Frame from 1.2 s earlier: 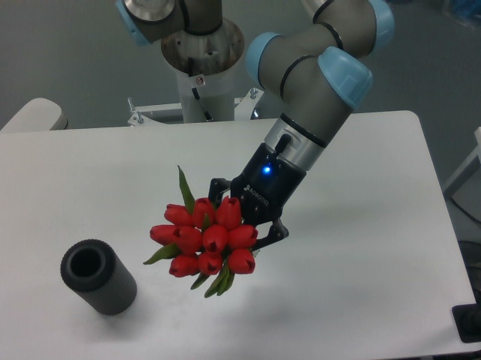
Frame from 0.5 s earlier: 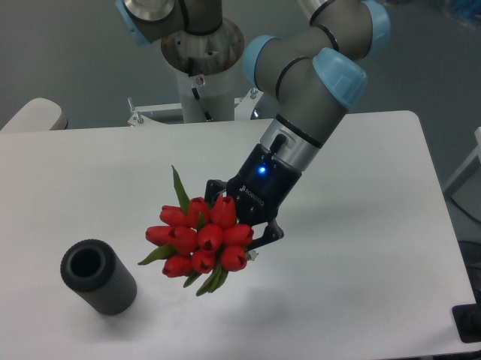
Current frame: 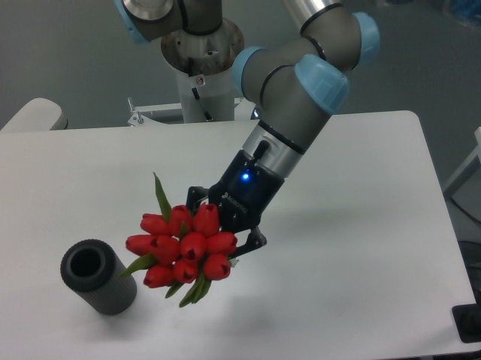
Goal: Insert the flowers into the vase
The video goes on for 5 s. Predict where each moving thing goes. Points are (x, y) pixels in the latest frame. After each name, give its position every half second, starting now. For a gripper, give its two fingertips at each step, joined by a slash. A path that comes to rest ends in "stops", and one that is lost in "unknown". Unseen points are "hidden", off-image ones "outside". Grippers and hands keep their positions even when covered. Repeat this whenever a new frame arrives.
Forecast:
red tulip bouquet: (184, 247) (164, 245) (110, 212) (55, 186) (38, 181) (29, 181) (42, 201) (54, 219) (65, 235) (64, 245) (62, 253)
gripper: (200, 271)/(187, 260) (179, 272)/(166, 261) (116, 251)/(105, 236) (55, 225)/(47, 208) (34, 215)/(28, 198) (28, 217)/(23, 201) (42, 235)/(38, 220) (61, 248)/(57, 233) (70, 260)/(65, 243) (78, 269)/(68, 240) (90, 279)/(74, 231)

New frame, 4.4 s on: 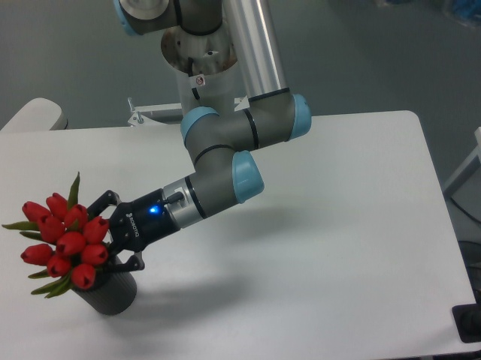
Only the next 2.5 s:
red tulip bouquet: (64, 244) (62, 252) (60, 261) stops
gripper: (76, 267)/(68, 241) (90, 279)/(73, 231) (95, 274)/(78, 227) (147, 237)/(124, 197) (215, 218)/(185, 189) (291, 220)/(254, 194)

